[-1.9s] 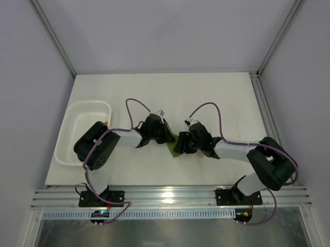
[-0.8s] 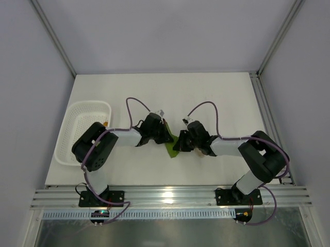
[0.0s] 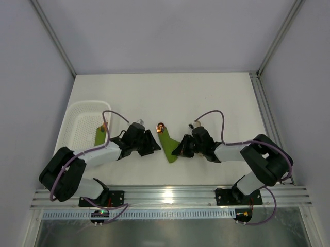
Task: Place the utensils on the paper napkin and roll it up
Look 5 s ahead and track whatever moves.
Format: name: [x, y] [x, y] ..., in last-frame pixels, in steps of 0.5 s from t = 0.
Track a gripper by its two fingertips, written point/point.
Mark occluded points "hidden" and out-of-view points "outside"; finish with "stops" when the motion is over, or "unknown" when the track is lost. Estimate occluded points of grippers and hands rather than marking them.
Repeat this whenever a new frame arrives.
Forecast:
green napkin with copper utensils: [168, 143] [168, 142] [168, 142] [168, 142] [168, 142] [168, 142] [168, 141] [168, 140] [165, 139] [163, 144] [161, 148]
robot's left gripper: [154, 151]/[160, 148] [157, 151]/[165, 145] [162, 149]/[168, 141] [164, 145]/[168, 137] [166, 141]/[168, 134] [167, 139]/[169, 135] [168, 138]/[168, 137] [168, 135]/[168, 135] [166, 133]/[167, 132] [166, 140]/[166, 140] [164, 142]/[164, 142]
robot's right gripper: [172, 153]/[173, 153] [171, 151]/[171, 151] [171, 151]/[171, 151] [170, 150]/[170, 150] [170, 150]/[170, 150] [170, 150]/[170, 150] [171, 151]/[171, 152] [173, 151]/[178, 153] [174, 147]/[180, 147] [162, 151]/[168, 149] [160, 154]/[166, 152]

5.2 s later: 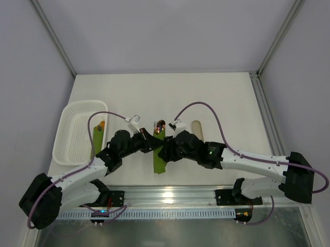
robot's right gripper: [159, 155]/[166, 152] [159, 158]/[166, 156] [159, 159]/[167, 157] [159, 161]/[167, 158] [156, 159]/[165, 155] [154, 158]/[163, 155] [151, 157]/[159, 154] [152, 156]/[160, 153] [153, 155]/[161, 151] [154, 155]/[160, 152] [156, 158]/[161, 154]

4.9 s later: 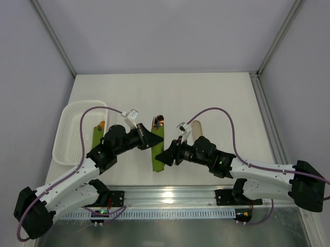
robot's left gripper: [162, 138]/[162, 138] [159, 138]/[160, 138] [159, 138]/[159, 137] [158, 137]/[159, 137] [157, 139]/[158, 138] [154, 136]/[155, 136] [154, 137]/[155, 137] [154, 137]/[155, 137] [155, 137]/[156, 137] stops
robot's right gripper: [156, 157]/[160, 154] [162, 158]/[169, 153] [160, 160]/[167, 155] [155, 161]/[163, 156] [151, 161]/[158, 156] [155, 162]/[162, 156] [145, 166]/[152, 159] [147, 163]/[155, 157] [150, 162]/[158, 157] [151, 162]/[159, 156] [152, 160]/[159, 155]

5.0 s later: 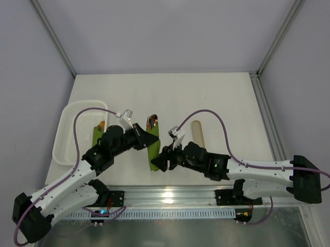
green napkin with copper utensils: [153, 144] [154, 144] [155, 144] [155, 144] [155, 144] [156, 145] [159, 148] [159, 151] [158, 151] [158, 149] [158, 146]
robot's left gripper: [157, 138]/[158, 138] [159, 138]/[159, 138] [159, 138]/[160, 138] [159, 138]/[160, 138] [159, 138]/[160, 138] [155, 139]/[160, 137] [154, 141]/[163, 142] [163, 142]/[169, 145] [166, 144]/[171, 146] [166, 147]/[169, 149] [165, 147]/[167, 148]
robot's right gripper: [152, 160]/[159, 155] [153, 160]/[158, 155] [153, 160]/[157, 155] [152, 160]/[154, 157] [153, 159]/[154, 158] [155, 160]/[156, 159] [159, 164]/[159, 163] [161, 168]/[161, 167] [158, 168]/[158, 167] [158, 165]/[158, 164] [157, 162]/[158, 161]

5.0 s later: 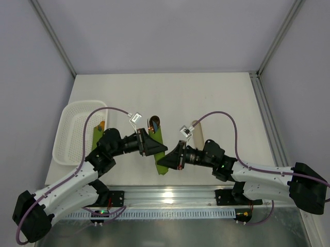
green napkin with copper utensils: [158, 146] [158, 144] [157, 144] [153, 142] [138, 133] [106, 124] [86, 123] [79, 130] [85, 135] [85, 139] [86, 140]
robot's left gripper: [165, 147]/[167, 148] [164, 146]/[165, 146] [163, 144]/[164, 144] [158, 142]/[159, 142] [145, 133]/[145, 132] [110, 130]/[111, 129] [75, 130]/[76, 130] [83, 133]/[84, 132] [90, 138]/[90, 137] [89, 141]/[90, 141] [90, 143]/[90, 142]
robot's right gripper: [158, 161]/[158, 161] [158, 160]/[158, 159] [157, 160]/[158, 159] [161, 166]/[165, 160] [158, 159]/[165, 153] [173, 150]/[182, 147] [179, 151]/[187, 147] [180, 151]/[189, 146] [183, 148]/[192, 145] stops

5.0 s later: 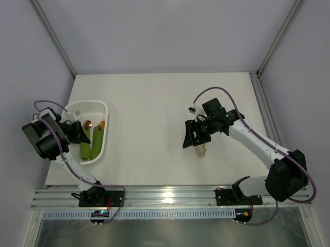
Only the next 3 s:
robot's left gripper: [90, 143]/[91, 142] [90, 143]/[90, 143] [89, 143]/[91, 142] [85, 145]/[92, 140] [73, 141]/[83, 139] [73, 133]/[83, 131] [91, 99]/[104, 98]
robot's right gripper: [184, 147]/[193, 145] [183, 146]/[193, 145] [183, 145]/[193, 144] [184, 145]/[193, 144] [184, 145]/[193, 144] [184, 144]/[193, 143] [186, 143]/[199, 141]

